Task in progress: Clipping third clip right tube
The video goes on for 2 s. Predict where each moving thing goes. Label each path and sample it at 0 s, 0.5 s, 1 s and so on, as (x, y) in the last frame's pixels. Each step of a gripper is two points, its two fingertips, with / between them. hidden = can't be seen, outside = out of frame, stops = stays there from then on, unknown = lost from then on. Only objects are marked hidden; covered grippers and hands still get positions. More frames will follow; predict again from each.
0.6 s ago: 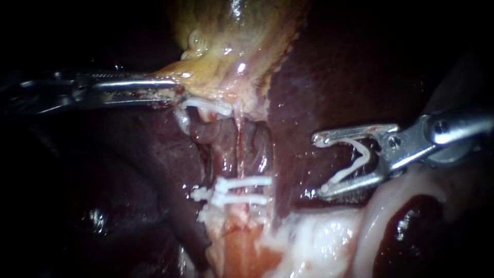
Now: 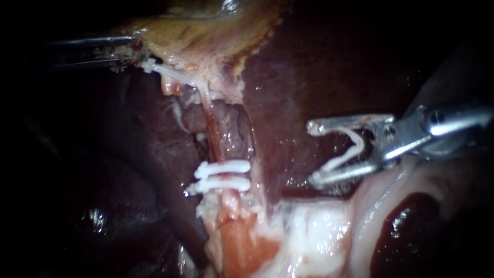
white surgical clip: (341, 151) (265, 126) (230, 127) (203, 127) (204, 121)
left gripper: (148, 56)/(144, 45) (151, 62)/(146, 51) (152, 63)/(148, 52) stops
right gripper: (308, 127)/(310, 181) (239, 107)/(229, 148) (200, 110)/(191, 150) (169, 113)/(161, 149) (170, 114)/(168, 131)

